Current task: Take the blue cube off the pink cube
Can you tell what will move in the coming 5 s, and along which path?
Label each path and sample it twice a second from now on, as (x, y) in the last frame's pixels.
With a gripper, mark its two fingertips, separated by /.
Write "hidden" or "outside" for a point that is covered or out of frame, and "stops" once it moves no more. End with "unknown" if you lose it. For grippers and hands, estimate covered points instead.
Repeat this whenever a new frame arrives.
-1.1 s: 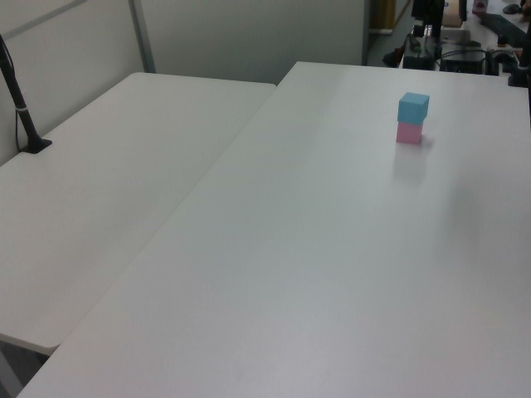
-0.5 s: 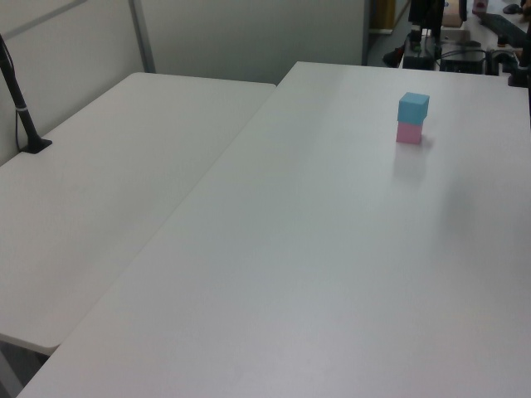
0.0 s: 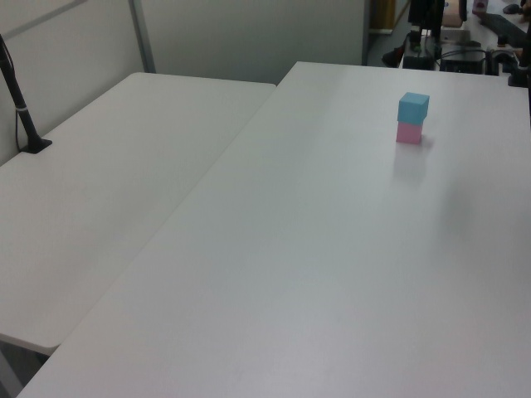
blue cube: (413, 109) (413, 109) (413, 109) (413, 109) (413, 109) (414, 108) (415, 101) (393, 110) (357, 161) (339, 200) (332, 224)
gripper: (427, 30)/(415, 42) (424, 33)/(419, 49) (435, 40)/(435, 56) (425, 70)/(422, 86) (422, 88)/(413, 104) (418, 100)/(410, 115) (421, 94)/(416, 103) (396, 100)/(390, 110) (360, 151)/(348, 162) (338, 208)/(327, 221) (336, 221)/(327, 240)

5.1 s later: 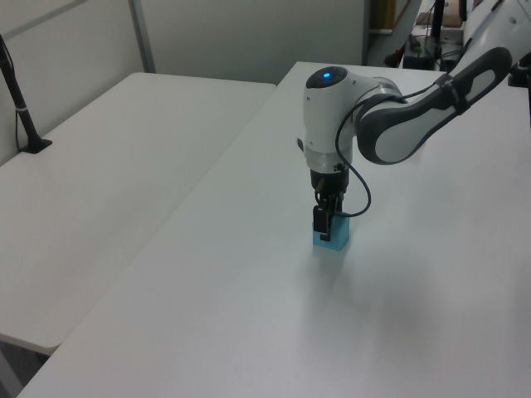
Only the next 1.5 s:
gripper: (337, 219)/(327, 242) (347, 186)/(333, 211) (393, 90)/(374, 110) (421, 33)/(407, 48)

